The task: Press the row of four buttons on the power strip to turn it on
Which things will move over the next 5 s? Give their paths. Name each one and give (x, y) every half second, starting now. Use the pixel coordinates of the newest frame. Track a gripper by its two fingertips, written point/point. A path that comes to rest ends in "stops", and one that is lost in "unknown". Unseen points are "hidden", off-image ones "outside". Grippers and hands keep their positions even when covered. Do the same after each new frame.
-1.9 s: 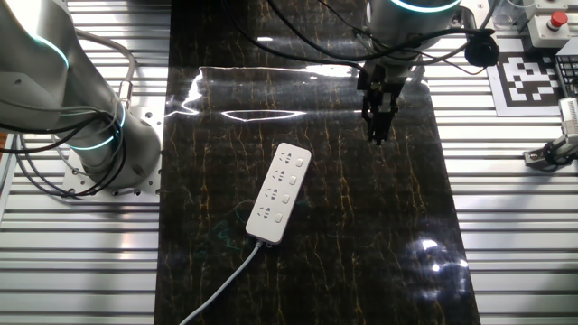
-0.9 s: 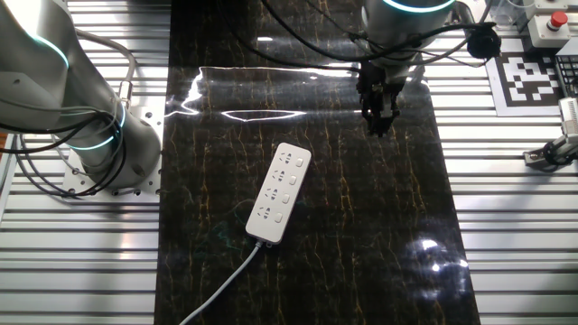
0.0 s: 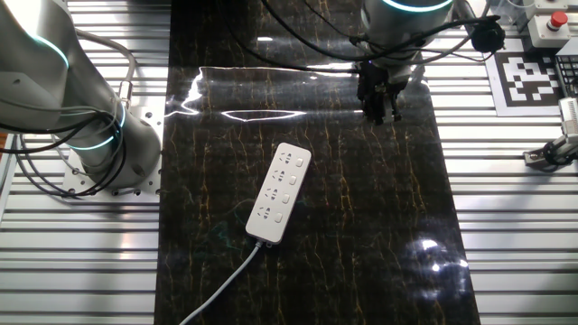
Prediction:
gripper: (368, 119)/(368, 119) (369, 119)/(369, 119) (368, 119)/(368, 119) (368, 119)/(368, 119) (369, 119)/(369, 119) (369, 119)/(369, 119) (369, 119)/(369, 119) (369, 119)/(369, 119) (356, 132)/(356, 132) (325, 157)/(325, 157) (307, 169)/(307, 169)

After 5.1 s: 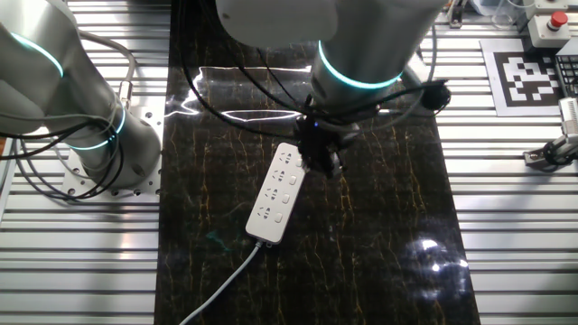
gripper: (305, 171)/(305, 171) (293, 182)/(293, 182) (284, 196)/(284, 196) (281, 200)/(281, 200) (279, 202)/(279, 202) (280, 202)/(280, 202) (279, 202)/(279, 202) (279, 202)/(279, 202) (280, 209)/(280, 209) (280, 213)/(280, 213) (279, 216)/(279, 216)

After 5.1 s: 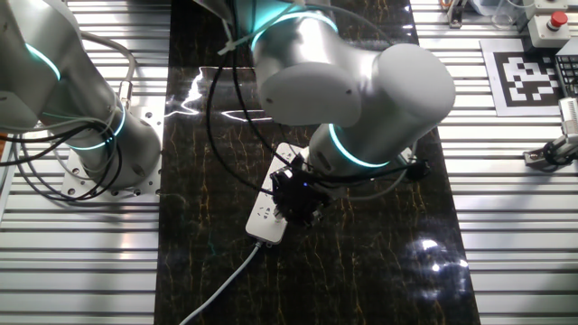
gripper: (277, 217)/(277, 217) (274, 218)/(274, 218) (274, 220)/(274, 220) (276, 219)/(276, 219) (279, 216)/(279, 216) (277, 218)/(277, 218) (275, 212)/(275, 212) (275, 213)/(275, 213) (273, 210)/(281, 221) (271, 217)/(284, 232) (274, 219)/(288, 234)

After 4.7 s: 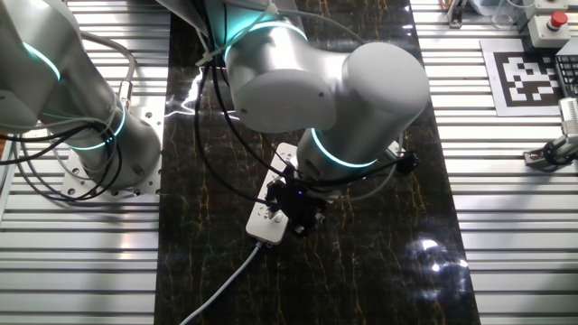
gripper: (273, 219)/(287, 234) (274, 219)/(288, 234) (275, 221)/(288, 235) (277, 222)/(290, 236) (278, 222)/(291, 236) (281, 221)/(294, 236) (281, 218)/(295, 233) (292, 210)/(306, 225) (293, 207)/(307, 221) (290, 207)/(304, 222) (288, 202)/(301, 216)

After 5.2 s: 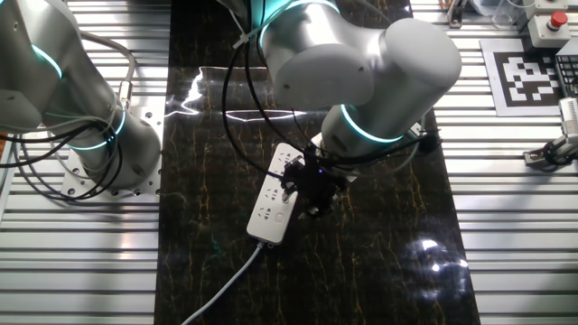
gripper: (287, 203)/(300, 217) (289, 206)/(296, 214) (285, 203)/(298, 217) (285, 203)/(298, 217) (287, 202)/(300, 217) (292, 191)/(305, 206) (296, 185)/(308, 200) (296, 183)/(308, 197) (292, 185)/(304, 200) (293, 185)/(305, 199) (296, 178)/(308, 193)

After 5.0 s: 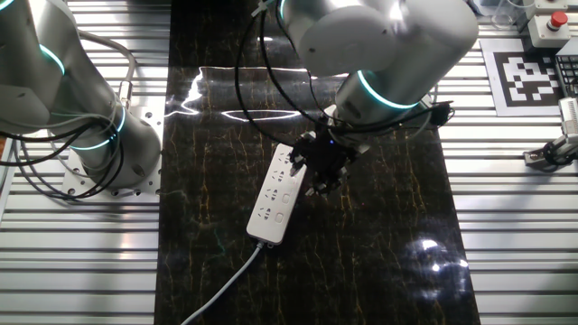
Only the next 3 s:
gripper: (296, 178)/(308, 193) (298, 170)/(310, 184) (298, 167)/(310, 181) (299, 167)/(310, 182) (300, 167)/(311, 181) (295, 145)/(306, 161) (283, 124)/(288, 132)

